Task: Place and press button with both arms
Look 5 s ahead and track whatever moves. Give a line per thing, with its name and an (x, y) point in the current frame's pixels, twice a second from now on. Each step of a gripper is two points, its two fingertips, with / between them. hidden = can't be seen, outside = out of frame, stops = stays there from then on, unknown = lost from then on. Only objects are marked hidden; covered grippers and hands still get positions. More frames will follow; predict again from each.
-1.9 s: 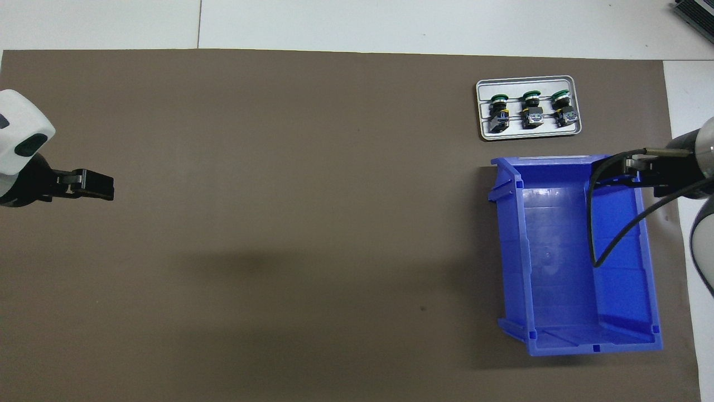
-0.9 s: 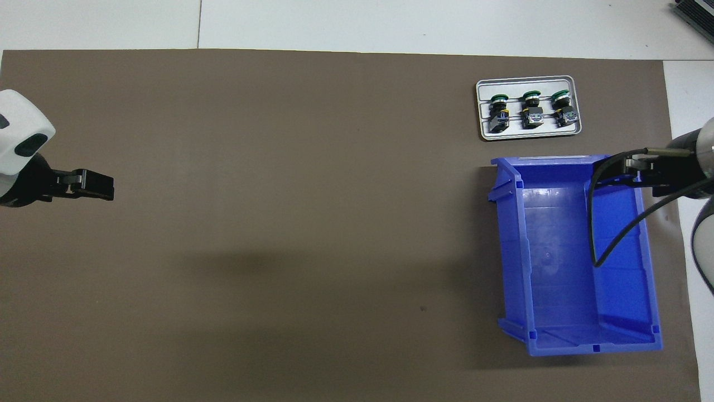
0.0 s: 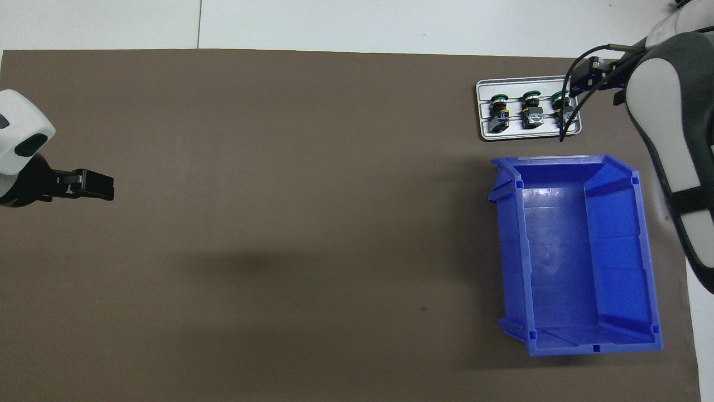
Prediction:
green-capped push button: (532, 109) (532, 109) (532, 109) (532, 109) (532, 109) (538, 109) (532, 107) hidden hidden (305, 243) (299, 273)
robot's left gripper: (105, 192)/(46, 194) (105, 192)/(46, 194) (105, 192)/(46, 194) (105, 192)/(46, 194) (105, 192)/(46, 194) (105, 192)/(46, 194) (117, 191)/(60, 194) (104, 191)/(47, 194) (95, 189)/(38, 189) (103, 189)/(51, 169) (109, 196)/(71, 157)
robot's right gripper: (616, 100)/(573, 93) (577, 90)/(541, 89) (558, 96)/(526, 97) (552, 101)/(522, 103) (546, 109)/(519, 110) (548, 105)/(532, 106) (550, 96)/(533, 94) (484, 120)/(468, 110) (380, 164)/(370, 148) (311, 240)/(303, 223) (298, 280)/(292, 264)

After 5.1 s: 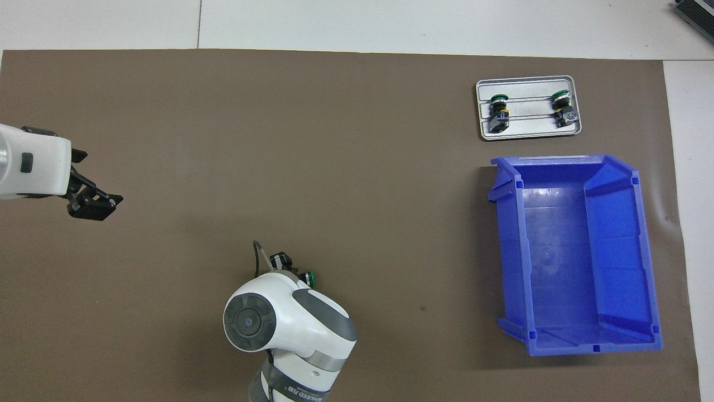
green-capped push button: (298, 279) hidden (305, 293) (305, 293) hidden hidden hidden hidden hidden hidden hidden
robot's left gripper: (112, 197)/(77, 157) (157, 210)/(129, 168) (217, 234)/(198, 194) (276, 265)/(260, 224) (300, 284)/(282, 244) (314, 302)/(297, 266) (319, 302)/(303, 268) (321, 299)/(305, 264) (319, 299)/(307, 262) (318, 299)/(307, 261) (317, 289)/(309, 264)
robot's right gripper: (300, 285)/(294, 270) (313, 301)/(302, 268) (356, 278)/(332, 237) (443, 253)/(400, 223) (541, 220)/(487, 201) (612, 190)/(552, 179) (625, 182)/(565, 173) (624, 190)/(566, 181) (634, 190)/(575, 179) stops

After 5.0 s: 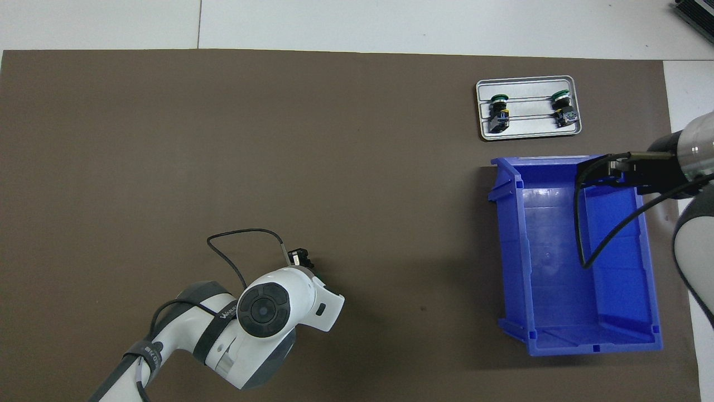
green-capped push button: hidden hidden (299, 267) (286, 243) (279, 224) hidden (247, 222) stops
robot's left gripper: (317, 288)/(309, 264) (313, 279)/(308, 264) (304, 268)/(300, 259) (291, 242)/(287, 235) (283, 218)/(280, 214) (284, 212)/(282, 209) (265, 213)/(263, 210) (263, 210)/(261, 207) (268, 207)/(265, 202) (265, 196)/(262, 192) (248, 180)/(245, 177)

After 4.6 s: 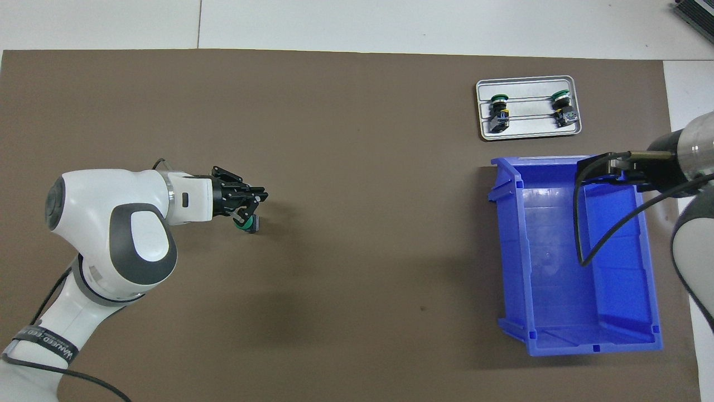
robot's left gripper: (263, 193)/(260, 188) (243, 178)/(241, 177) (237, 181)/(237, 180) (231, 198)/(231, 198) (243, 232)/(242, 232) (240, 226)/(240, 226) (237, 224)/(237, 224) (242, 224)/(242, 224) (245, 227)/(244, 226) (236, 211)/(236, 211) (164, 184)/(163, 184)

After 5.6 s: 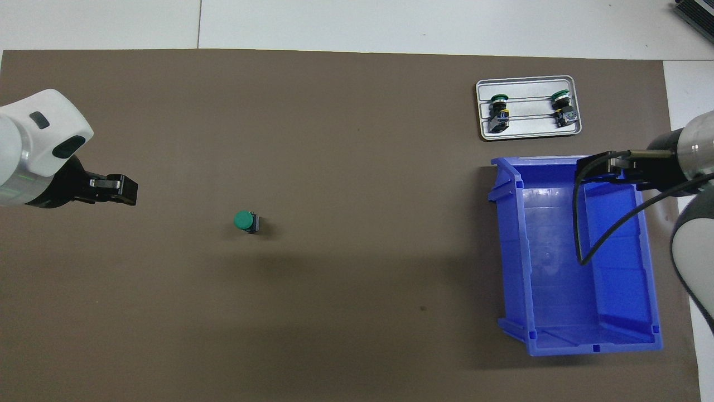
robot's left gripper: (129, 197)/(92, 196) (132, 200)/(74, 200) (121, 199)/(62, 200) stops
robot's right gripper: (637, 183)/(579, 178) (633, 184)/(576, 178) (594, 189)/(539, 177) (475, 197)/(427, 176) (368, 194)/(326, 171) (309, 208)/(271, 186) (280, 216)/(244, 199) (264, 224)/(228, 211) (263, 228)/(227, 218) (265, 231)/(232, 223) (263, 224)/(231, 217)

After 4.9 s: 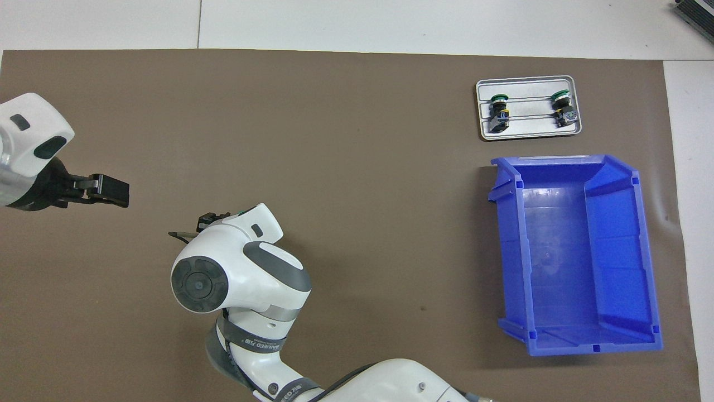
green-capped push button: (247, 222) hidden hidden hidden hidden (432, 152) (493, 161) (551, 171) (577, 174) (569, 177) (554, 181)
robot's right gripper: (263, 224)/(231, 217) (261, 221)/(233, 216) (257, 218)/(239, 215) (267, 197)/(248, 193) (320, 169)/(300, 161) (419, 145)/(397, 141) (511, 143)/(489, 147) (575, 163)/(559, 176) (587, 168)/(576, 183) (575, 167)/(567, 184) (554, 177)/(550, 194)

